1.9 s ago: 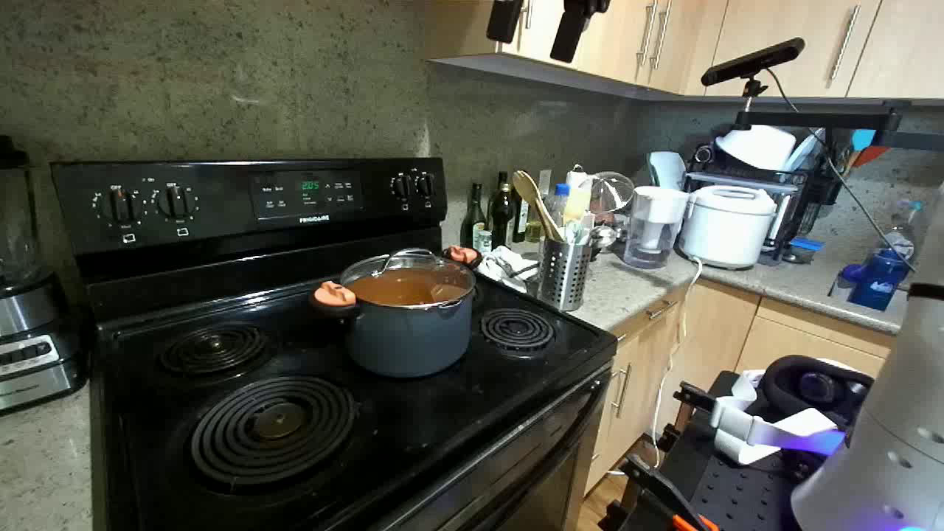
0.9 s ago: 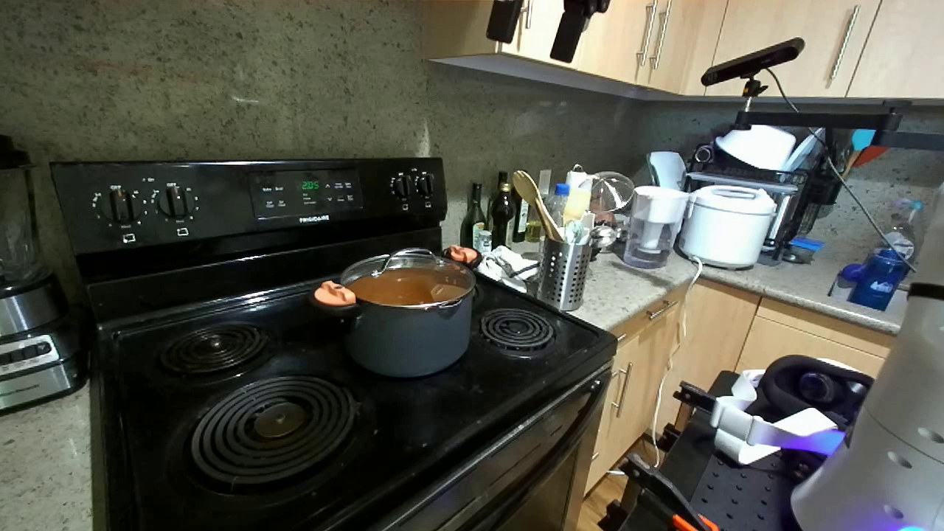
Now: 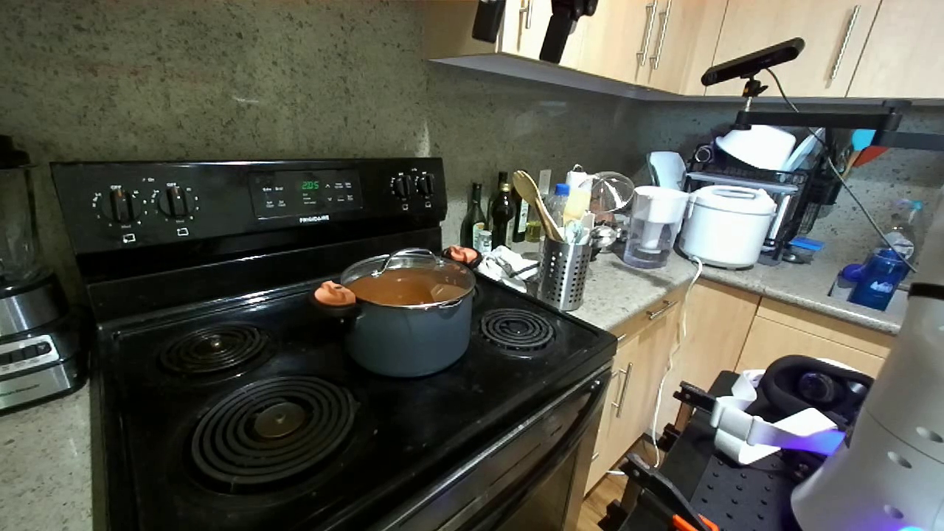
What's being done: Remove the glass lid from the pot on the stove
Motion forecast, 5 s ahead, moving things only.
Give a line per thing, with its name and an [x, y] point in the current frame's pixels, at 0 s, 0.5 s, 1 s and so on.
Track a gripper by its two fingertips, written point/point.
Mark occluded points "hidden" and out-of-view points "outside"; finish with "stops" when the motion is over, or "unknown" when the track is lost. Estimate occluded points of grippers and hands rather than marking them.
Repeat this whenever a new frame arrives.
gripper: [543, 61]/[484, 40] [521, 81]/[463, 67] [512, 124]/[460, 120] [510, 139]/[468, 141] [516, 145]/[483, 149] [516, 145]/[483, 149] [494, 139]/[473, 148] [478, 167]/[469, 180] [461, 186]/[469, 197] [452, 201]/[474, 208] [452, 204]/[476, 210]

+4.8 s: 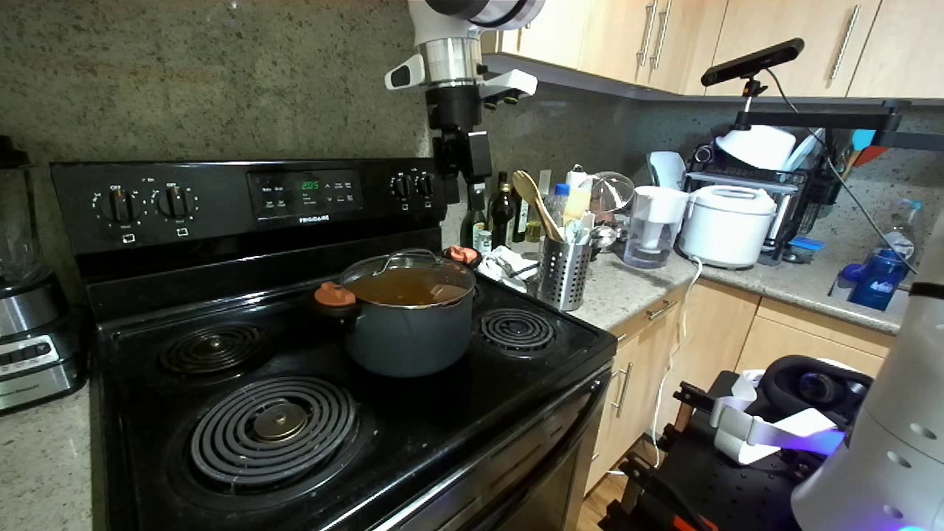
gripper: [452, 204]/[476, 210] [446, 205]/[469, 212] [419, 211]/[441, 219] [411, 231]/[435, 242] [407, 234]/[433, 246] [406, 232]/[432, 246] [402, 242]/[430, 255] [393, 247]/[420, 260] stops

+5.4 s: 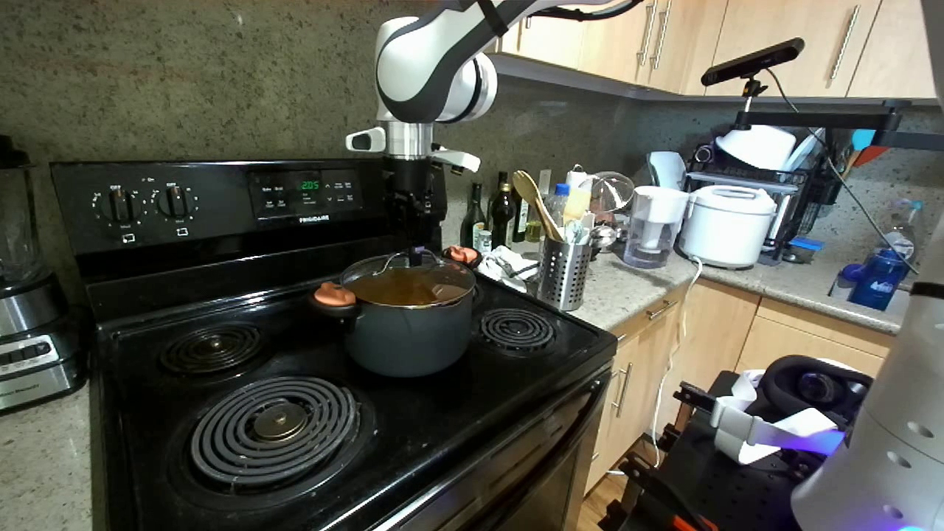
glass lid with metal rim: [407, 279] [406, 276] [406, 276] [404, 266] [400, 253] [387, 255] [378, 269] [377, 293] [353, 304] [339, 319] [359, 351]
gripper: [400, 255]/[415, 265] [406, 261]/[410, 264] [406, 260]/[410, 262] [404, 243]/[408, 246] [402, 229]/[406, 232] [388, 226]/[393, 229] [377, 238]/[384, 241] [374, 262]/[383, 264] [351, 267]/[361, 268] [337, 280]/[349, 281] [353, 309]/[366, 309]

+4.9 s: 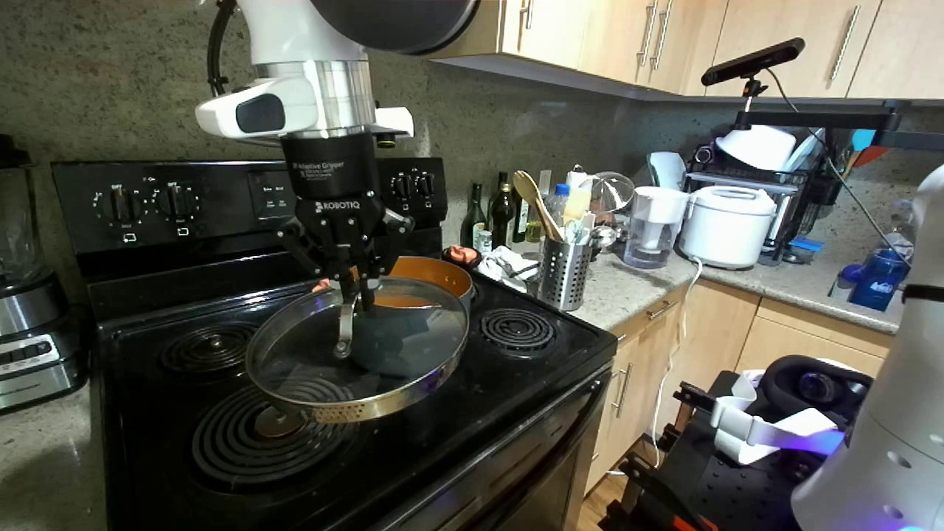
glass lid with metal rim: [357, 348] [371, 370] [386, 382] [385, 383] [380, 402] [351, 408] [333, 409] [314, 415] [301, 416] [287, 417] [279, 420]
gripper: [352, 306]/[365, 306] [364, 330]/[377, 329] [377, 345]/[388, 344] [377, 346]/[388, 344] [373, 368]/[385, 366] [347, 370]/[360, 369] [332, 371]/[345, 370] [313, 376]/[325, 376] [301, 373]/[313, 374] [293, 379]/[304, 380] [279, 386]/[291, 386]

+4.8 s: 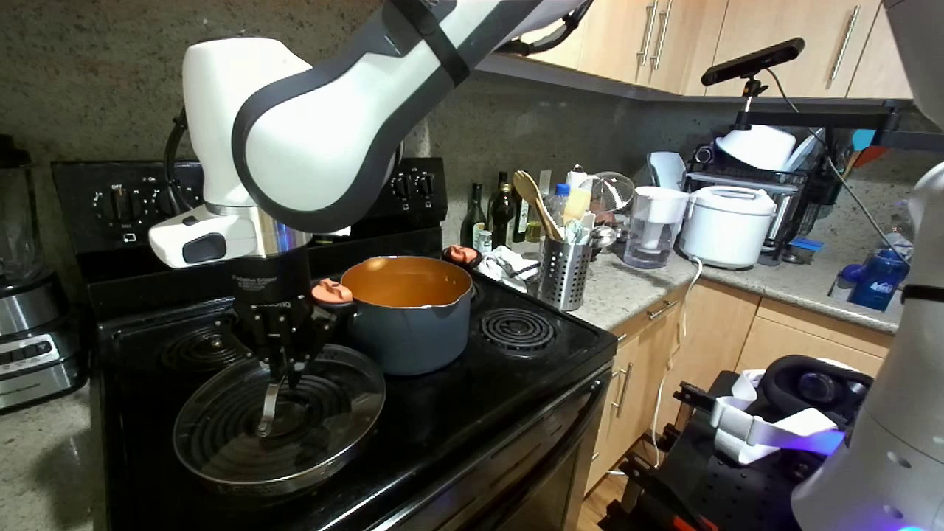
gripper: [281, 382]/[293, 382] [282, 389]/[293, 390] [282, 389]/[293, 389] [282, 390]/[292, 390] [275, 386]/[296, 387] [245, 370]/[305, 372] [205, 346]/[284, 352] [186, 270]/[286, 277] [283, 210]/[383, 201] [318, 202]/[411, 190] [323, 205]/[412, 191]

